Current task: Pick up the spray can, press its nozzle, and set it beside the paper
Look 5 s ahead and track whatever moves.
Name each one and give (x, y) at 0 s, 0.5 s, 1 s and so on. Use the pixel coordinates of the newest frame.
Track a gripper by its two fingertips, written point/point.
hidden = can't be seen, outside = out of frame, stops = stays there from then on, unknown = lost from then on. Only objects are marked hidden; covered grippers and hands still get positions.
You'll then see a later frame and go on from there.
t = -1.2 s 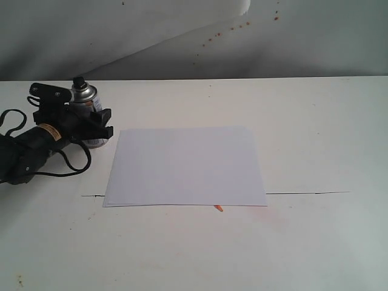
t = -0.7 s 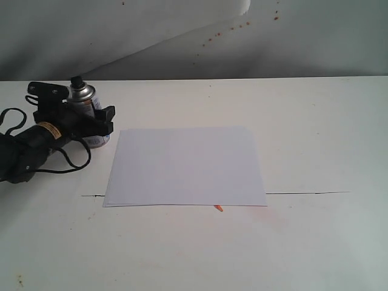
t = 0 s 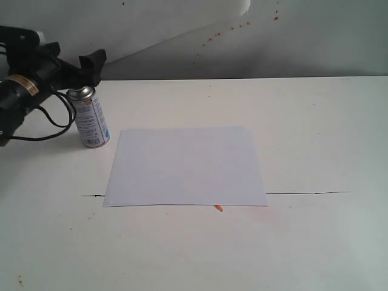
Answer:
robot's left gripper: (61, 46)/(105, 53) outside outside outside outside outside outside stops

